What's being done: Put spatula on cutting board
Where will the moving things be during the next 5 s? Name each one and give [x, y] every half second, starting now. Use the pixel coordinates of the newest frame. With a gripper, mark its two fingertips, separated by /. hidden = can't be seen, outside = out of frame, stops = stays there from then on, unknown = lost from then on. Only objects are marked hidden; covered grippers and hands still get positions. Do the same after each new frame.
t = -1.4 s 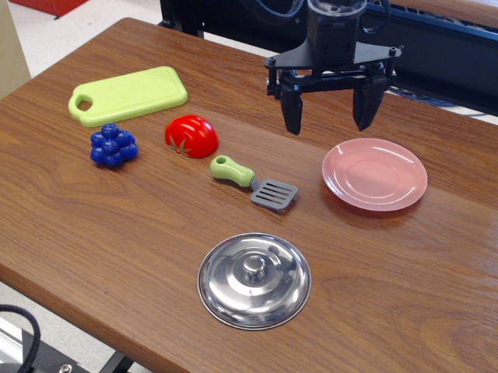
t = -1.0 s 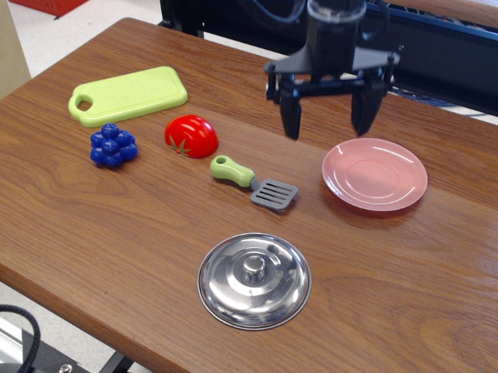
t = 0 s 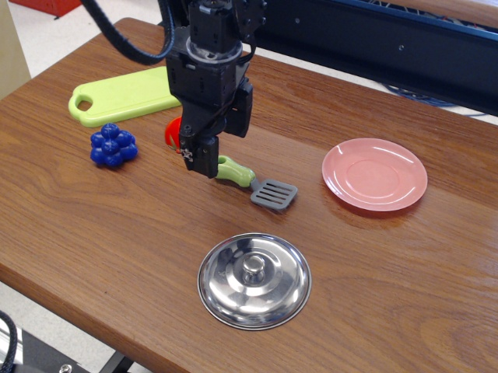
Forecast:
green-handled gray spatula: [254, 183] [254, 183] [254, 183] [253, 184] [250, 186] [253, 151] [209, 104] [179, 79] [155, 78] [135, 80] [137, 86]
black robot gripper: [209, 176]/[240, 137] [215, 183]/[242, 143] [222, 200]/[247, 162] [229, 195]/[243, 172] [230, 196]/[242, 176] [234, 161]/[247, 143] [190, 115]/[203, 98] [163, 91]/[174, 74] [140, 90]/[148, 73] [120, 93]/[126, 75] [121, 100]/[131, 76]

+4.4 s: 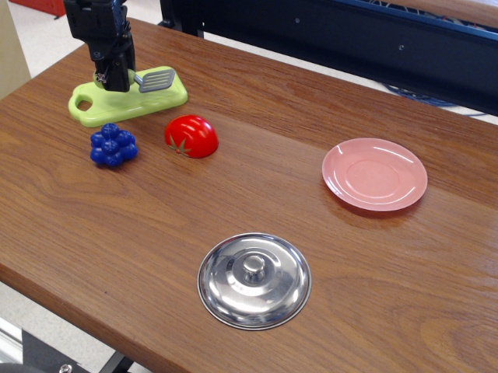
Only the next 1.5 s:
green-handled gray spatula: [135, 79] [137, 85] [138, 90] [138, 90]
black robot gripper: [120, 92]/[125, 75] [121, 98]/[130, 76] [121, 105]/[135, 77] [124, 80]/[144, 48]

